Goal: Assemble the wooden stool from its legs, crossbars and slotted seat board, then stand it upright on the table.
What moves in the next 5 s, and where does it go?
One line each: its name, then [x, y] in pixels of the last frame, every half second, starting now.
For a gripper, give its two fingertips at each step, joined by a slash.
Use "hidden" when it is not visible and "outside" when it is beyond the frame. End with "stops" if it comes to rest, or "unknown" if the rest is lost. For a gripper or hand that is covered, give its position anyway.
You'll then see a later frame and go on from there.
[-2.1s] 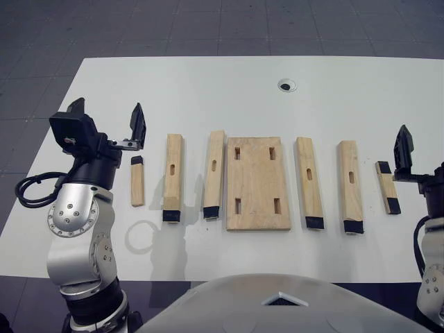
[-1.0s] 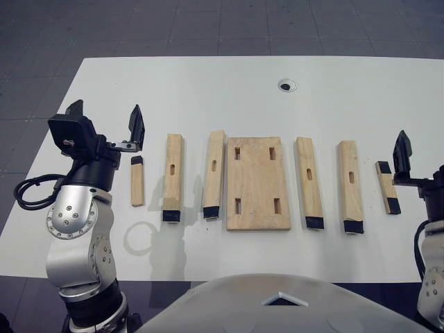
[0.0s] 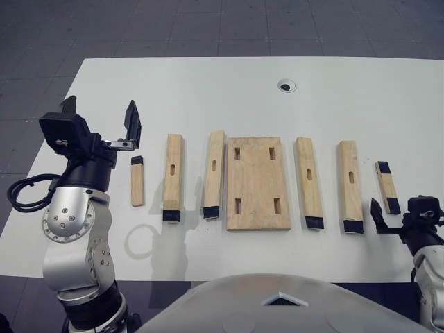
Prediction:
short wooden crossbar with black ends: [388, 187] [388, 187] [387, 187] [380, 184] [364, 141] [322, 86] [275, 100] [248, 122] [242, 130] stops
left gripper: [75, 96]/[132, 100] [71, 95]/[130, 99] [72, 95]/[131, 99] [72, 92]/[131, 95] [108, 101]/[158, 105] [194, 117]/[225, 125] [242, 116]/[270, 130] [246, 114]/[277, 130] [252, 120]/[277, 131] [254, 120]/[269, 125] [253, 119]/[262, 120]
right gripper: [373, 198]/[420, 196] [367, 198]/[413, 196] [367, 197]/[405, 197] [371, 198]/[388, 197] [362, 165]/[377, 161] [323, 122]/[341, 112] [282, 139]/[297, 126] [258, 160]/[273, 145] [251, 166]/[267, 154] stops

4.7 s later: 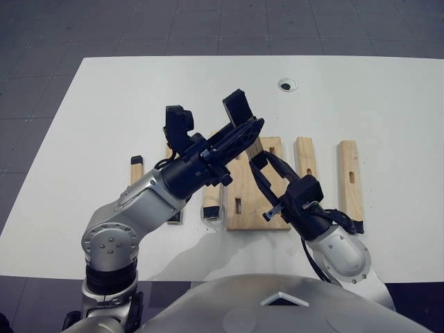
short wooden crossbar with black ends: [246, 129] [244, 131] [225, 128] [176, 136] [156, 139] [157, 141] [158, 147] [159, 150] stops
left gripper: [254, 118]/[264, 119] [252, 119]/[260, 121] [232, 116]/[239, 119] [177, 125]/[184, 126] [155, 128]/[161, 127] [156, 130]/[162, 129] [156, 137]/[162, 136] [157, 139]/[163, 139] stops
right gripper: [250, 162]/[265, 151] [250, 165]/[264, 154] [245, 167]/[273, 147] [334, 129]/[387, 121] [378, 116]/[438, 117] [376, 120]/[433, 122] [376, 119]/[434, 120] [374, 118]/[432, 119] [373, 117]/[431, 118] [374, 116]/[432, 117] [375, 114]/[435, 115]

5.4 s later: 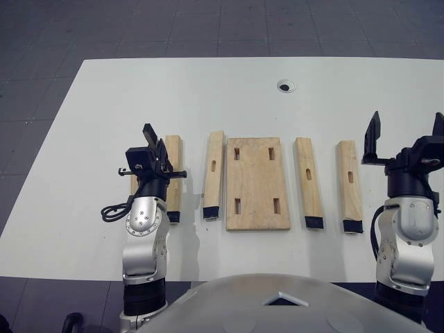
short wooden crossbar with black ends: [158, 148] [159, 153] [155, 156] [151, 160] [146, 156] [147, 156] [153, 159] [154, 157] [151, 160] [148, 165] [162, 160]
slotted wooden leg: [173, 179] [169, 185] [167, 186] [165, 187] [165, 187] [165, 187] [165, 187] [163, 187] [163, 190] [162, 194] [172, 187]
left gripper: [155, 139]/[161, 139] [156, 144]/[162, 144] [150, 146]/[156, 146] [144, 148]/[150, 148] [139, 144]/[146, 143] [141, 145]/[148, 144] [149, 149]/[155, 148] [151, 147]/[157, 146] [148, 151]/[154, 150] [144, 156]/[151, 155] [158, 150]/[165, 149]
right gripper: [377, 111]/[438, 112] [375, 111]/[436, 112] [372, 112]/[432, 113] [369, 114]/[429, 114] stops

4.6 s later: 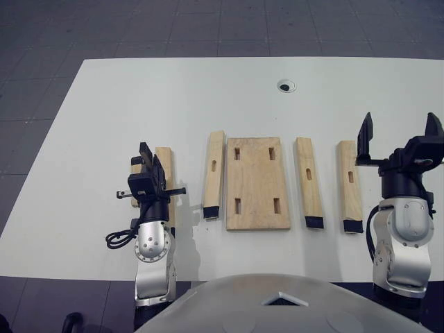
short wooden crossbar with black ends: [153, 164] [164, 159] [162, 159] [159, 159] [157, 159] [157, 160] [157, 160] [158, 163] stops
slotted wooden leg: [165, 193] [174, 186] [174, 186] [173, 186] [173, 186] [173, 186] [173, 186] [176, 189] stops
left gripper: [148, 155]/[155, 154] [161, 148]/[167, 148] [159, 153]/[170, 152] [149, 156]/[174, 153] [126, 121]/[159, 118] [121, 97]/[154, 94] [122, 77]/[154, 74] [139, 90]/[169, 88] [104, 46]/[143, 46] [146, 152]/[180, 157] [159, 197]/[193, 201]
right gripper: [369, 112]/[430, 112] [366, 113]/[427, 113] [366, 114]/[426, 114] [366, 114]/[426, 114] [366, 114]/[425, 114] [365, 114]/[424, 114] stops

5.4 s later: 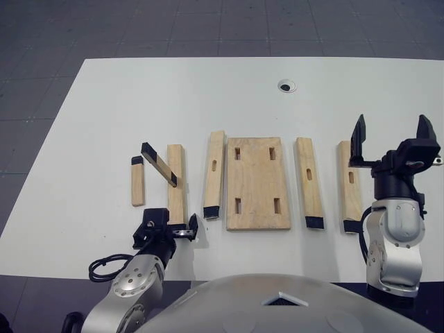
short wooden crossbar with black ends: [159, 164] [161, 162] [166, 148] [184, 92] [218, 77] [232, 96] [236, 99] [239, 104] [248, 104] [261, 86] [257, 99]
slotted wooden leg: [177, 190] [178, 188] [186, 175] [228, 125] [298, 110] [318, 125] [319, 126] [318, 127] [316, 116] [315, 88] [304, 94]
left gripper: [158, 212]/[195, 214] [164, 207]/[190, 208] [174, 193]/[192, 194] [203, 154]/[223, 161] [241, 159]/[258, 181] [253, 174]/[269, 200] [256, 173]/[272, 199] [259, 171]/[274, 198] [252, 165]/[261, 205] [248, 188]/[255, 228] [252, 203]/[257, 242]
right gripper: [362, 114]/[421, 114] [365, 113]/[425, 114] [361, 112]/[417, 110] [327, 123]/[356, 105] [285, 190]/[283, 140] [263, 193]/[272, 150] [262, 178]/[264, 149] [261, 166]/[258, 149] [268, 153]/[268, 138] [277, 123]/[280, 107] [274, 127]/[278, 109]

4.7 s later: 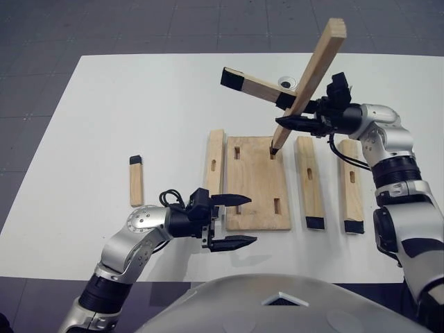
short wooden crossbar with black ends: [259, 88] [255, 106] [253, 103] [257, 104] [257, 105] [258, 110] [258, 115] [257, 120] [252, 125] [246, 131] [242, 135]
slotted wooden leg: [309, 85] [301, 99] [298, 99] [303, 102] [304, 102] [303, 107] [302, 111] [301, 116] [296, 121] [292, 126] [288, 130]
slotted wooden seat board: [257, 183] [257, 183] [257, 183] [257, 183] [257, 183] [257, 183] [257, 183] [256, 184] [252, 190] [248, 195] [245, 199]
left gripper: [252, 200]/[257, 239] [253, 205]/[257, 243] stops
right gripper: [275, 120]/[279, 103] [273, 131]/[277, 113] [269, 130]/[274, 112] [272, 133]/[277, 114] [273, 133]/[277, 114] [273, 136]/[277, 118] [273, 140]/[277, 122] [272, 145]/[277, 127] [268, 150]/[272, 132] [263, 155]/[267, 137] [259, 159]/[263, 141]

